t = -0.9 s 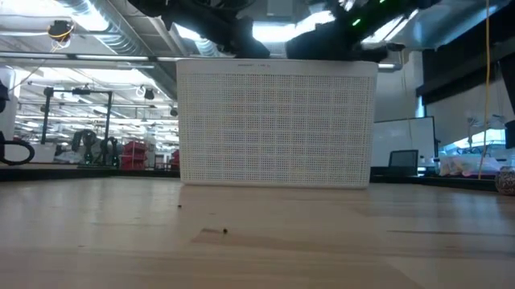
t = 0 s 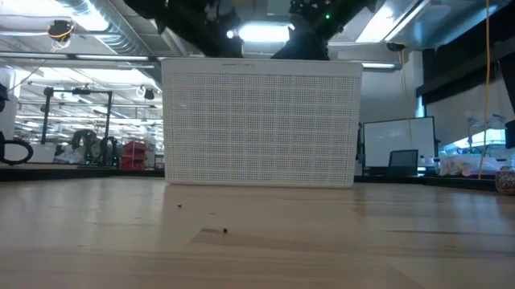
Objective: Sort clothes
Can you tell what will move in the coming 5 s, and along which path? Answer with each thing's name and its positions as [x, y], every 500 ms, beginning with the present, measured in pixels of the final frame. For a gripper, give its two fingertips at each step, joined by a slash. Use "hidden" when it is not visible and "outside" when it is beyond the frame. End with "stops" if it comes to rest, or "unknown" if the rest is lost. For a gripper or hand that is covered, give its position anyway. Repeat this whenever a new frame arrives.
left gripper: [248, 71]/[240, 75] [218, 45]/[214, 51] [186, 32]/[185, 41] [161, 48]/[160, 57] [150, 67]/[149, 72] [145, 73]/[144, 77] [144, 79]/[143, 83] stops
right gripper: [277, 62]/[288, 71] [325, 53]/[333, 64] [367, 47]/[371, 61] [391, 55]/[390, 68] [397, 79]/[396, 84] [394, 89]/[394, 94] stops

